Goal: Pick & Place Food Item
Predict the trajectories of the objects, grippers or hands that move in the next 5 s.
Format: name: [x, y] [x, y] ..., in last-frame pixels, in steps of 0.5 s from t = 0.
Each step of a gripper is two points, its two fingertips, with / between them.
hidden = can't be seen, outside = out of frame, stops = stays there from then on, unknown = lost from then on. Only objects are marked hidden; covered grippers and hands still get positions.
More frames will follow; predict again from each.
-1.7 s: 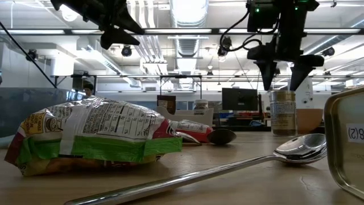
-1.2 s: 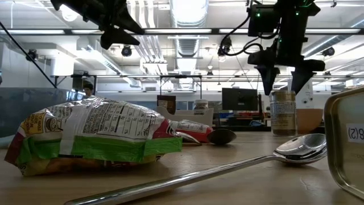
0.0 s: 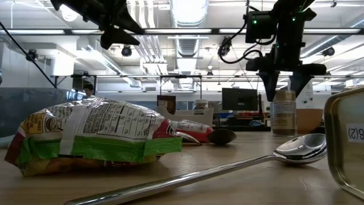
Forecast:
spice jar with tan lid: [283, 113] [281, 113] [278, 113] [276, 111] [273, 108] [255, 98] [220, 80] [196, 78] [187, 90] [186, 101] [186, 108]
robot's right gripper: [270, 102]/[290, 103] [263, 100]/[287, 103] [269, 101]/[287, 103] [266, 98]/[282, 100] [268, 99]/[283, 101] [243, 72]/[256, 78] [213, 58]/[223, 63] [192, 67]/[197, 70] [183, 80]/[187, 82] [181, 86]/[185, 88] [181, 94]/[184, 96]

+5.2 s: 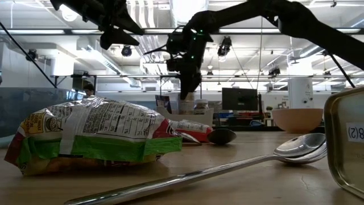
robot's right gripper: [183, 99]/[186, 100] [183, 102]/[187, 103] [183, 102]/[188, 103] [182, 92]/[189, 93] [194, 63]/[202, 68] [210, 21]/[219, 35] [281, 29]/[287, 40] outside/[361, 67] outside outside outside

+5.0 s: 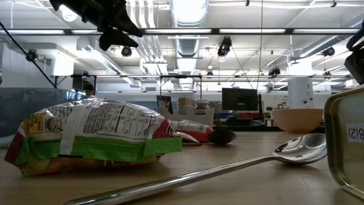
green-handled spoon: hidden hidden hidden [343, 90] [278, 69] [225, 47] [202, 39] [197, 42] [187, 37] [184, 36] [180, 34]
robot's left gripper: [138, 46]/[142, 36] [138, 46]/[142, 36] [137, 47]/[141, 37] [137, 48]/[141, 38] [137, 47]/[141, 37] [143, 37]/[146, 20] [142, 32]/[142, 11] [146, 34]/[145, 12] [153, 29]/[153, 5] [150, 19]/outside [142, 29]/[140, 9]
robot's right gripper: outside outside outside outside [269, 72]/[268, 71] [216, 47]/[216, 47] [200, 43]/[200, 44] [197, 46]/[196, 47] [191, 44]/[190, 44] [188, 43]/[186, 43] [180, 35]/[180, 36]

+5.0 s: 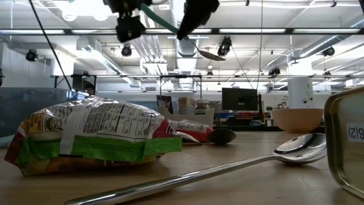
green-handled spoon: [180, 34] [168, 11] [152, 2] [147, 4] [138, 5] [119, 14] [92, 27] [53, 47] [46, 74] [38, 102] [34, 118]
robot's left gripper: [142, 29]/[140, 9] [138, 6]/outside outside outside outside outside [112, 10]/[111, 6] [75, 49]/[74, 46] [58, 85]/[56, 83] [48, 106]/[45, 105] [49, 126]/[45, 125]
robot's right gripper: [180, 35]/[180, 36] [160, 9]/[161, 10] outside outside outside outside outside/[150, 6] [183, 46]/[190, 52] [200, 62]/[204, 66] [211, 78]/[213, 79] [215, 85]/[215, 85]

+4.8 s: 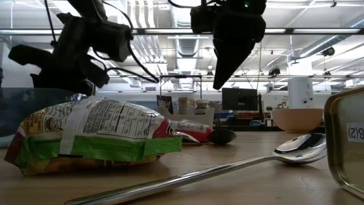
green-handled spoon: [34, 117] [34, 119] [34, 121] [34, 122] [34, 115] [32, 110] [28, 110] [30, 117] [33, 123] [34, 127] [34, 128]
robot's left gripper: [47, 119]/[43, 118] [57, 128]/[53, 128] [47, 136]/[43, 135] [50, 137]/[45, 136] [53, 124]/[49, 123] [44, 118]/[39, 117] [42, 119]/[37, 118] [36, 124]/[29, 123] [46, 129]/[40, 129] [49, 132]/[38, 131] [55, 133]/[41, 131]

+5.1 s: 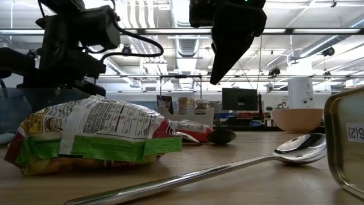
robot's left gripper: [56, 132]/[43, 131] [65, 104]/[55, 102] [59, 63]/[54, 57] [8, 44]/[7, 35] outside outside outside outside outside outside outside
robot's right gripper: [213, 83]/[213, 84] [213, 83]/[212, 83] [213, 83]/[212, 83] [197, 73]/[197, 74] [225, 14]/[226, 21] [237, 7]/[237, 17] [239, 10]/[239, 18] stops

